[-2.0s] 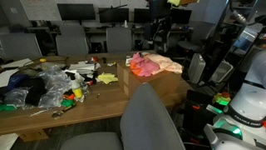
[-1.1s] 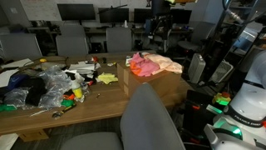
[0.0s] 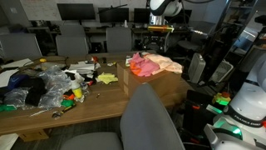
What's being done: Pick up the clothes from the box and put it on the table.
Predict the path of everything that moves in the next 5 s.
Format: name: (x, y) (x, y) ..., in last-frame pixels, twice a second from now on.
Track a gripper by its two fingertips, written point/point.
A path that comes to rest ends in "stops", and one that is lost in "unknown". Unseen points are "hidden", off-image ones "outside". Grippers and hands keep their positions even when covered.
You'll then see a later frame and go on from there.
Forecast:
pink and orange cloth: (143, 65) (143, 65) (142, 66) (142, 68) (142, 69) (143, 69) (142, 68) (139, 64) (138, 61) (142, 69) (150, 79)
gripper: (159, 52)/(147, 51) (155, 57)/(144, 56) (147, 61)/(136, 59) (146, 68)/(135, 67) (146, 72)/(136, 71) (142, 72)/(138, 72) (140, 72)/(138, 72) (140, 65)/(138, 65) (146, 61)/(144, 61) (152, 66)/(151, 67) (160, 73)/(159, 74)

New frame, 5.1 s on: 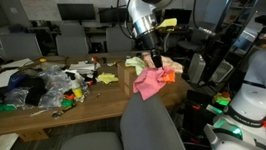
pink and orange cloth: (153, 81) (155, 86) (149, 91) (144, 94) (151, 94) (153, 94) (153, 95) (152, 96) stops
gripper: (163, 74)/(162, 75) (169, 76)/(169, 77) (151, 84)/(151, 85) (154, 89)/(153, 91) (161, 90)/(160, 92) (163, 90)/(162, 92) (165, 87)/(159, 94) (166, 82)/(157, 92) (168, 71)/(156, 76) (163, 59)/(150, 60) (159, 56)/(146, 54)

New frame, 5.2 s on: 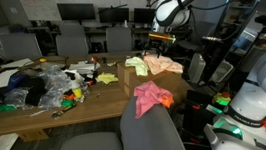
peach printed T-shirt: (162, 64) (162, 64) (162, 64) (162, 65) (162, 65) (162, 65) (159, 69) (155, 69) (152, 68) (157, 68) (169, 64)
gripper: (157, 58)/(145, 55) (160, 60)/(150, 57) (165, 60)/(156, 57) (164, 64)/(156, 61) (163, 67)/(157, 64) (159, 66)/(158, 66) (153, 66)/(152, 66) (152, 62)/(151, 61) (154, 58)/(152, 57) (160, 56)/(159, 55) (173, 48)/(172, 47)

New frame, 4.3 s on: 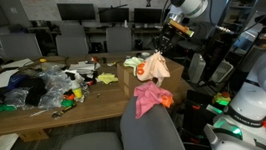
peach printed T-shirt: (153, 69) (165, 65) (174, 61) (178, 57) (180, 57) (181, 58) (170, 68) (156, 80) (153, 87) (153, 90) (154, 91)
gripper: (157, 57)/(156, 57) (169, 51)/(168, 51) (180, 41)/(179, 41) (186, 36)/(185, 36) (190, 35)/(189, 35) (194, 34)/(194, 34) (176, 47)/(177, 48) (161, 57)/(161, 58) (153, 66)/(153, 67) (153, 70)/(153, 71) (156, 70)/(155, 71)

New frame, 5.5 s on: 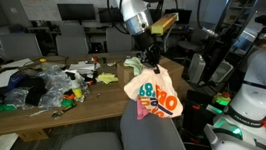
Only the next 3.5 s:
gripper: (159, 72)/(158, 73) (160, 75)/(159, 76) (160, 75)/(157, 78) (161, 71)/(152, 79) (164, 60)/(152, 67) (169, 51)/(155, 55) (173, 51)/(158, 52) (173, 53)/(158, 50)

